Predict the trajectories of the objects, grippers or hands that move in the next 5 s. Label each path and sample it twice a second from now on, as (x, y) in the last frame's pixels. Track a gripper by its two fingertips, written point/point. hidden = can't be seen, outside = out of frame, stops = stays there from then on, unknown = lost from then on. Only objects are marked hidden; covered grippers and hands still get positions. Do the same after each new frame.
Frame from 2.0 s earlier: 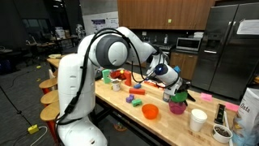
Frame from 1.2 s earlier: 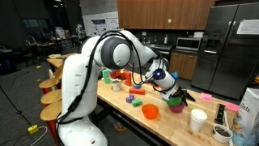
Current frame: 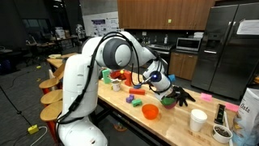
green plastic bowl: (168, 100) (164, 98) (164, 98) (169, 100) (176, 102) (184, 104) (189, 104) (178, 99) (172, 100) (169, 103) (166, 102)
gripper: (174, 98)/(175, 98) (171, 96)/(171, 96) (171, 96)/(171, 96) (177, 98)/(177, 98) (192, 103)/(192, 103) (211, 110)/(212, 110) (199, 101)/(199, 101) (186, 95)/(187, 95) (179, 97)/(180, 97) (176, 100)/(177, 100) (174, 99)/(175, 99)

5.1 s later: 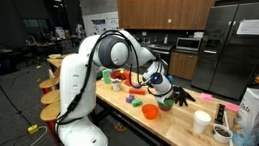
green plastic bowl: (166, 101) (165, 100) (171, 99) (180, 101) (193, 105) (201, 105) (191, 99) (180, 98) (169, 97) (165, 100) (165, 99)
gripper: (173, 99)/(174, 99) (172, 97)/(172, 97) (179, 96)/(179, 96) (187, 97)/(188, 97) (203, 101)/(203, 100) (211, 99)/(212, 99) (199, 93)/(200, 93) (184, 88)/(184, 88) (176, 93)/(176, 92) (171, 97)/(171, 96) (170, 95)/(171, 95)

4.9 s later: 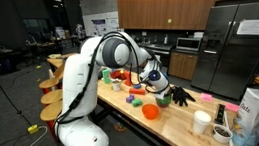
green plastic bowl: (163, 99) (169, 98) (181, 99) (194, 100) (185, 97) (175, 97) (171, 99) (168, 102) (166, 101) stops
gripper: (170, 96)/(170, 95) (175, 94)/(176, 94) (186, 91)/(186, 91) (204, 94)/(204, 94) (194, 92)/(194, 91) (180, 92)/(180, 91) (178, 95)/(178, 95) (175, 97)/(175, 97) (173, 97)/(173, 97) (172, 96)/(173, 95) (170, 96)/(177, 93)

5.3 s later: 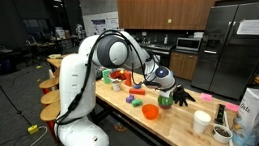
green plastic bowl: (166, 100) (166, 100) (166, 100) (166, 100) (166, 100) (166, 99) (167, 98) (170, 98) (176, 104) (181, 112) (178, 112)
pink plastic bowl: (165, 103) (165, 103) (165, 103) (165, 103) (165, 103) (165, 102) (166, 102) (167, 103) (170, 105) (171, 108) (168, 106)
gripper: (170, 96)/(180, 92) (170, 96)/(181, 92) (168, 95)/(180, 91) (167, 95)/(179, 92) (168, 96)/(178, 94) (171, 96)/(175, 95) (173, 95)/(173, 95) (177, 94)/(177, 94) (182, 98)/(182, 98) (189, 109)/(190, 109) (186, 108)/(186, 108)

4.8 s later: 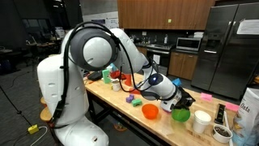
green plastic bowl: (181, 114) (174, 110) (164, 106) (163, 107) stops
pink plastic bowl: (169, 107) (167, 104) (163, 101) (163, 100) (162, 99) (162, 98) (162, 97) (162, 97) (161, 96) stops
gripper: (188, 109)/(188, 109) (181, 106)/(182, 106) (171, 103)/(171, 103) (165, 102)/(170, 102) (162, 101)/(172, 101) (160, 98)/(172, 98) (158, 95)/(170, 94) (160, 94)/(171, 93) (166, 97)/(178, 96) (168, 99)/(179, 98) (168, 100)/(180, 98)

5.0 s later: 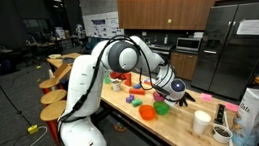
gripper: (168, 100)/(180, 98) (173, 101)/(186, 99) (177, 98)/(189, 94) (178, 91)/(190, 86) (171, 79)/(182, 73) (162, 83)/(173, 80) (159, 88)/(170, 87) (157, 90)/(168, 91) (155, 94)/(165, 96) (155, 94)/(165, 97) (159, 94)/(169, 97)

